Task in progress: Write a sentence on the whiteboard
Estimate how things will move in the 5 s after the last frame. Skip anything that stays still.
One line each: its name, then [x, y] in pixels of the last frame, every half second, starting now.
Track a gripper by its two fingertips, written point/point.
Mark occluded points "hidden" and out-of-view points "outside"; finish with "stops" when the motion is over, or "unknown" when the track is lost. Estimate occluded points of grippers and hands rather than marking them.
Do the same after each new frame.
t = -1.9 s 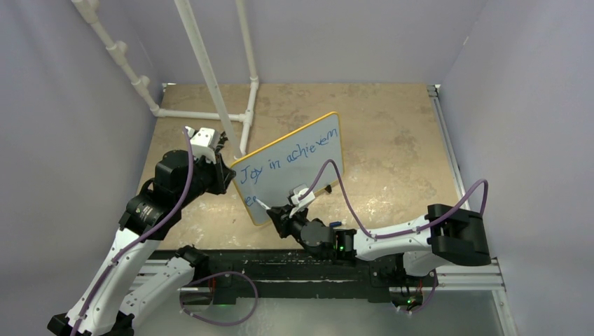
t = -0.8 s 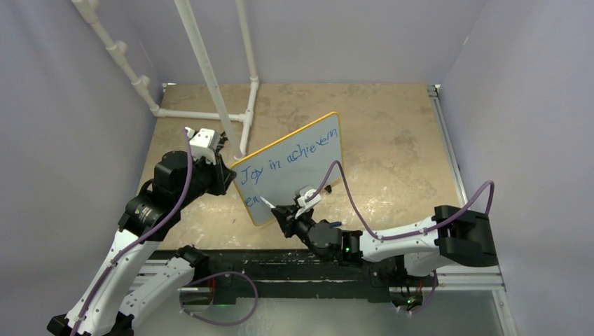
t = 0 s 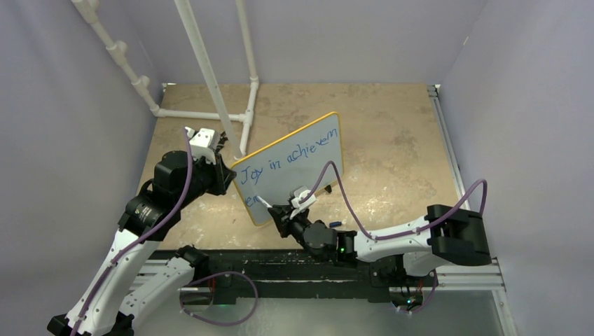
white marker pen: [271, 208] [275, 204] [273, 202] [272, 205] [273, 210] [276, 211] [283, 206] [290, 198] stops
robot's right gripper: [270, 206]/[271, 205] [274, 203]/[275, 202] [271, 201]/[273, 200] [271, 203]/[273, 203] [272, 209]/[273, 209] [274, 209]/[275, 209] [282, 203]/[283, 203] [290, 196]/[291, 195] [291, 193]/[292, 192] [289, 195]/[290, 195] [293, 197]/[295, 197]

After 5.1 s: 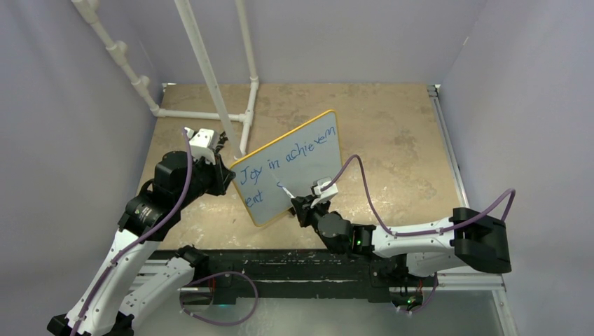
robot's right gripper: [293, 197]/[295, 197] [292, 200]/[293, 199] [295, 196]/[296, 195] [294, 191]/[296, 191] [295, 194]/[296, 194] [294, 191]/[296, 190] stops

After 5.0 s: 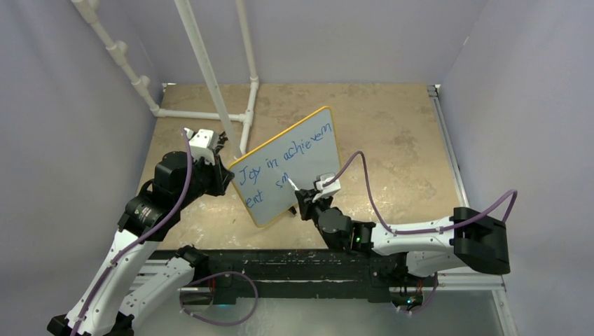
robot's right gripper: [297, 189]/[299, 189] [303, 187]/[305, 187] [304, 180]/[305, 180] [302, 182]/[304, 181] [302, 183]/[303, 182] [299, 190]/[300, 189] [303, 190]/[304, 189] [302, 185]/[303, 185] [302, 188]/[303, 188] [304, 190]/[305, 190] [308, 183]/[309, 183]

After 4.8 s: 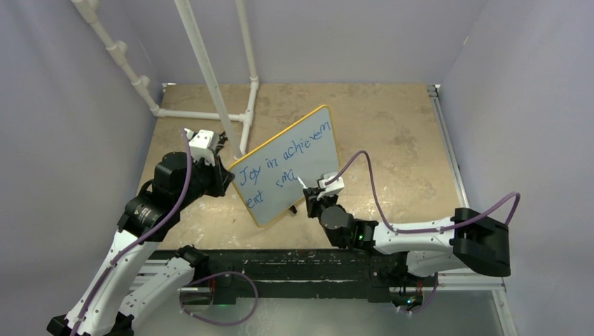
white marker pen: [307, 190] [310, 181] [308, 178] [307, 179] [310, 184] [312, 180] [311, 174] [312, 179] [315, 182] [318, 178] [318, 177]
robot's right gripper: [306, 187]/[307, 187] [311, 178]/[312, 177] [307, 176]/[308, 175] [305, 175]/[306, 175] [308, 184]/[309, 184] [312, 174]/[313, 174] [310, 172]/[312, 172] [310, 176]/[312, 175] [313, 181]/[314, 181] [319, 173]/[320, 173] [317, 175]/[318, 175]

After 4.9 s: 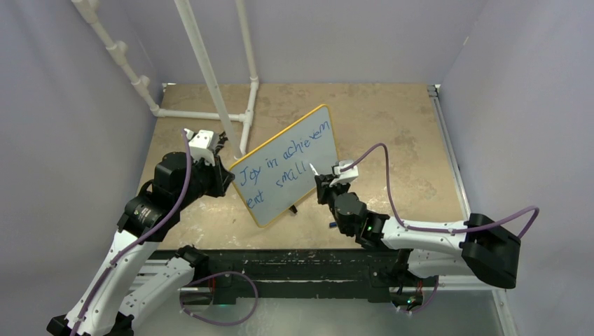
white marker pen: [318, 176] [318, 178] [317, 178] [324, 181] [333, 176] [348, 172] [352, 179] [346, 190] [343, 197] [337, 197] [335, 191]
robot's left gripper: [231, 174]/[234, 175] [231, 174]/[234, 175] [231, 174]/[234, 175] [217, 162]/[236, 167] [248, 130]/[262, 141] [310, 174]/[318, 188] [327, 213]/[334, 227] [331, 195]/[339, 214] [335, 203]/[336, 208] [332, 206]/[333, 207] [334, 199]/[335, 201]
robot's right gripper: [317, 175]/[319, 174] [316, 176]/[317, 175] [317, 176]/[318, 176] [322, 180]/[323, 179] [329, 167]/[330, 166] [348, 166]/[349, 166] [357, 171]/[358, 171] [340, 196]/[341, 196] [337, 202]/[337, 201] [330, 194]/[337, 187] [335, 178]/[344, 175]

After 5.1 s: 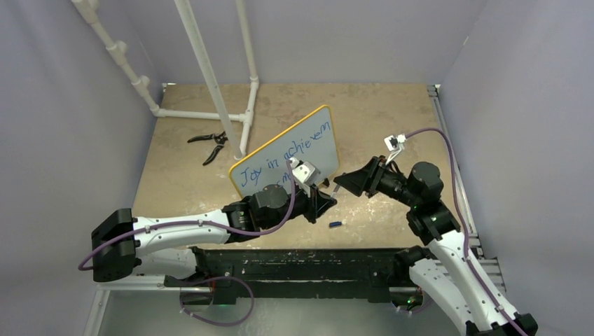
white marker pen: [336, 188] [338, 184] [347, 179] [370, 170] [370, 171] [369, 172] [358, 175] [349, 175] [344, 177] [342, 179] [341, 181]
blue marker cap: [335, 224] [335, 224] [335, 224] hidden hidden hidden [331, 209] [329, 206] stops
robot's left gripper: [335, 198]/[336, 200] [335, 196]/[336, 197] [326, 200]/[338, 212] [327, 220]/[334, 234] [334, 220]/[338, 229] [334, 222]/[334, 224] [330, 205]/[331, 206] stops
robot's right gripper: [335, 177]/[342, 175] [334, 182]/[334, 182] [351, 166]/[351, 166] [374, 162]/[374, 162] [374, 164]/[374, 164] [372, 164]/[372, 164] [358, 168]/[359, 168] [349, 167]/[349, 167] [346, 167]/[347, 167] stops

